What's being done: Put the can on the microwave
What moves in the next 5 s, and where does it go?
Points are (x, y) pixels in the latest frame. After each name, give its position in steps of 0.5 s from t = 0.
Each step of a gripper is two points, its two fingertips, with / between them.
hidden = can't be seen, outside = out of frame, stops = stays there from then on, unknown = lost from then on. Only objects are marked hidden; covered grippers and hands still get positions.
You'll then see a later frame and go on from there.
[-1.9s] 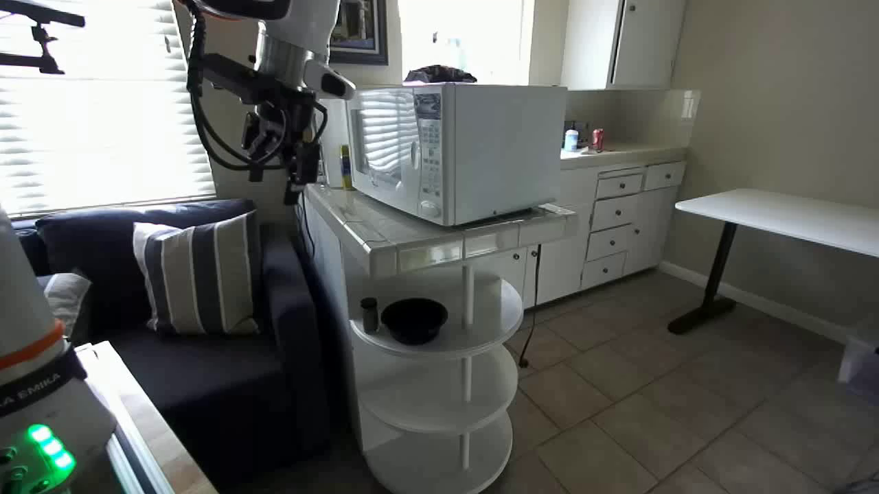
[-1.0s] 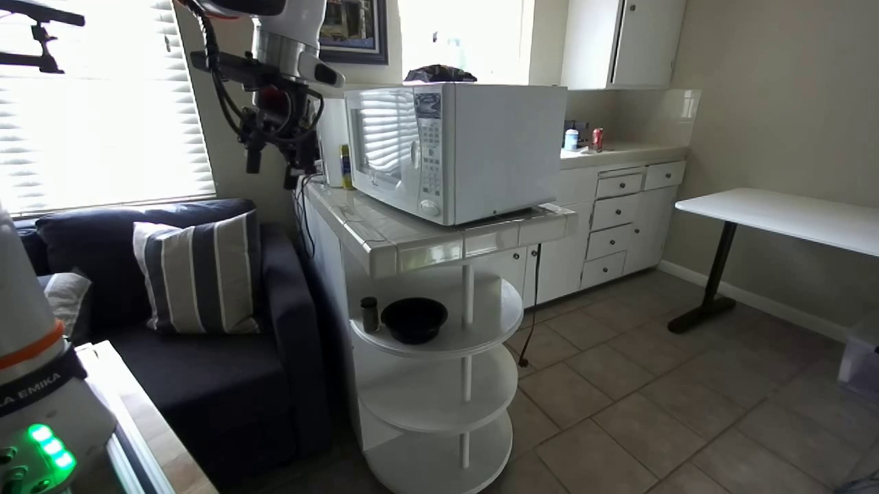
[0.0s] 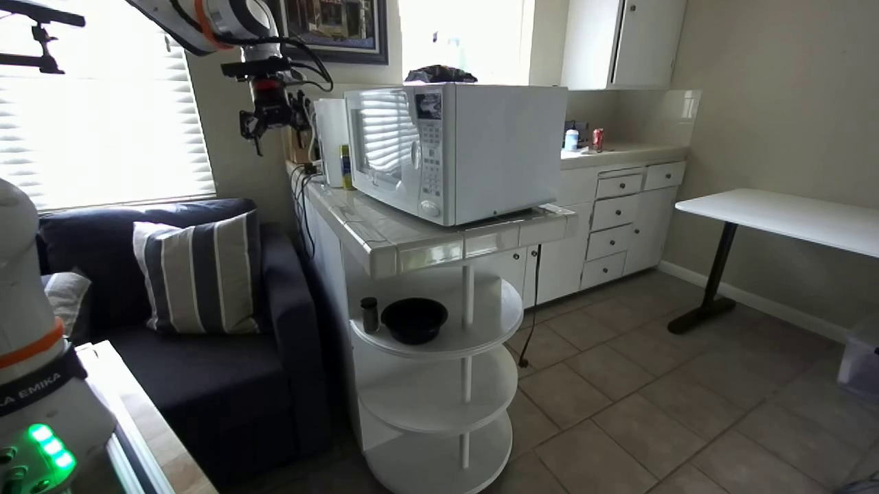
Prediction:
gripper: (303, 149)/(265, 156) (318, 129)/(286, 139) (323, 120)/(293, 131) (328, 116)/(304, 130) (338, 117)/(320, 135) (344, 135)/(326, 151) (348, 138)/(331, 155) (348, 143)/(331, 160) (347, 144)/(339, 153) stops

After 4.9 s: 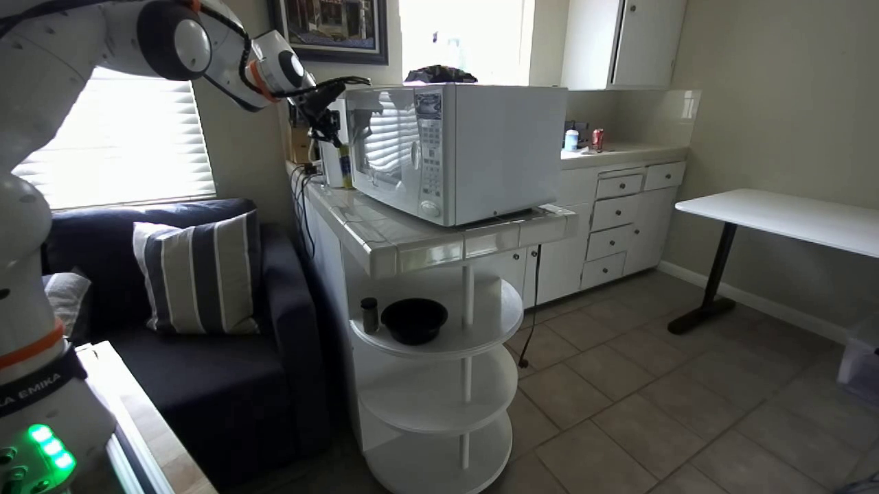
gripper: (341, 145)/(339, 147) (338, 146)/(337, 147) (335, 146)/(335, 147) (328, 146)/(328, 146) (327, 147)/(326, 147) (325, 148)/(324, 149) (327, 148)/(326, 149) (335, 139)/(321, 148) (332, 124)/(305, 136) (329, 134)/(303, 141) (330, 134)/(305, 141)

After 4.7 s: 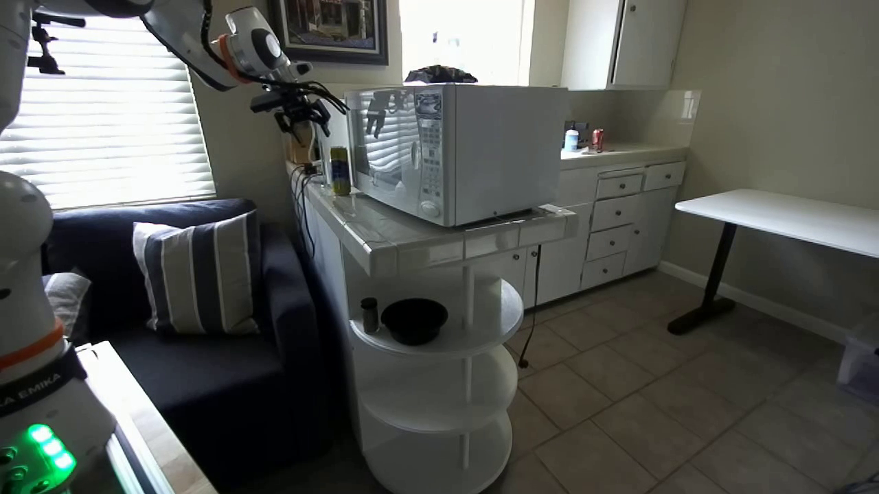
yellow and blue can: (341, 172) (341, 172) (341, 172) (341, 172) (341, 172) (341, 172) (337, 169) (322, 157) (300, 107) (306, 44) (313, 30)
gripper: (329, 135)/(304, 142) (333, 132)/(308, 138) (336, 125)/(317, 125) (345, 141)/(333, 135) (344, 151)/(335, 143) (343, 159)/(335, 152) (342, 164)/(337, 159) (325, 150)/(320, 148) (299, 95)/(295, 98) (307, 25)/(300, 32) (313, 13)/(306, 21)

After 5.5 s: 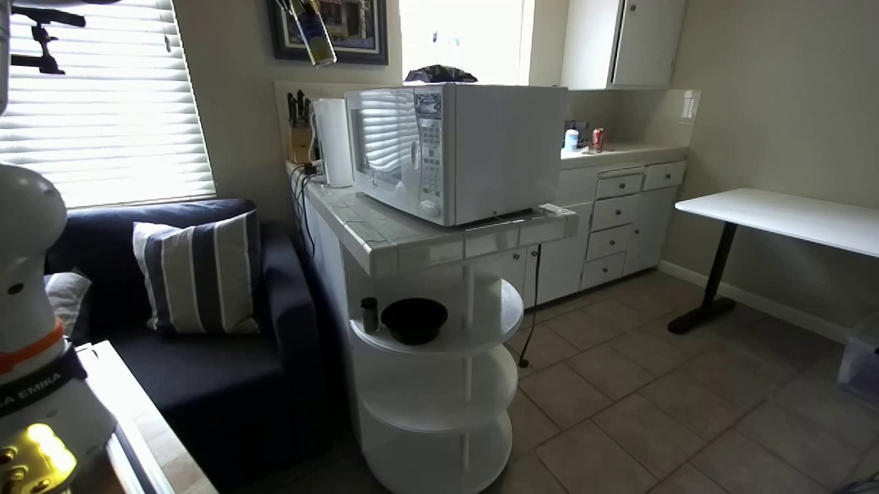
yellow and blue can: (313, 32) (334, 32) (357, 35) (382, 39) (388, 48) (392, 54) stops
gripper: (314, 14)/(307, 23) (335, 14)/(328, 22) (358, 18)/(350, 24) (384, 24)/(376, 27) (392, 36)/(384, 37) (395, 40)/(387, 40) (397, 39)/(387, 38) (386, 41)/(375, 40) (333, 38)/(321, 38) (297, 12)/(275, 19) outside

